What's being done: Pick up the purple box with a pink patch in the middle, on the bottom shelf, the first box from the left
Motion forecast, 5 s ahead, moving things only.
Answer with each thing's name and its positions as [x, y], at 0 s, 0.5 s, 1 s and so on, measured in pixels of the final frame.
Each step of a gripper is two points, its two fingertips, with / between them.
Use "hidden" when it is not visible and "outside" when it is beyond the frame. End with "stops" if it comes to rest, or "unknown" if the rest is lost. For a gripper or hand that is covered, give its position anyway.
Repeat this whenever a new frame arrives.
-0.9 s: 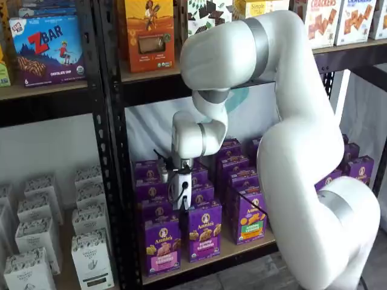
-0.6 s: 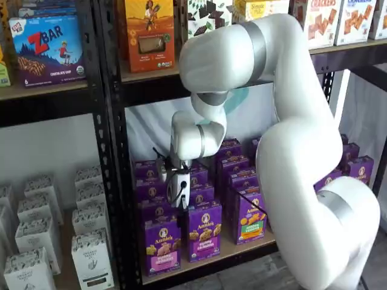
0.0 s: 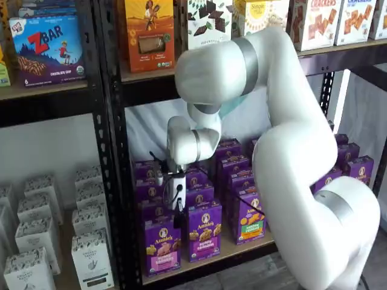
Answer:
robot gripper: [178, 228]/[174, 214] [176, 231]/[172, 217] [174, 237]/[170, 223] [172, 242]/[169, 227] [171, 245]/[168, 231] [171, 245]/[167, 234] [170, 245]/[168, 238] [170, 244]/[169, 239] [170, 244]/[169, 239] [171, 244]/[170, 239] [174, 245]/[172, 240]

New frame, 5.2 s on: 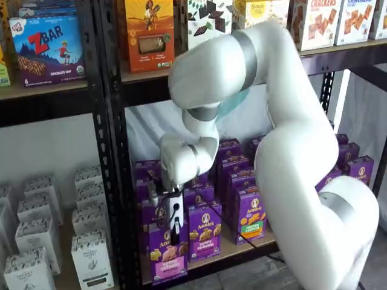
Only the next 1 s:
purple box with pink patch: [168, 251] [175, 248] [182, 245]
robot gripper: [175, 245]/[174, 240] [183, 240]/[181, 236] [190, 237]/[188, 232]

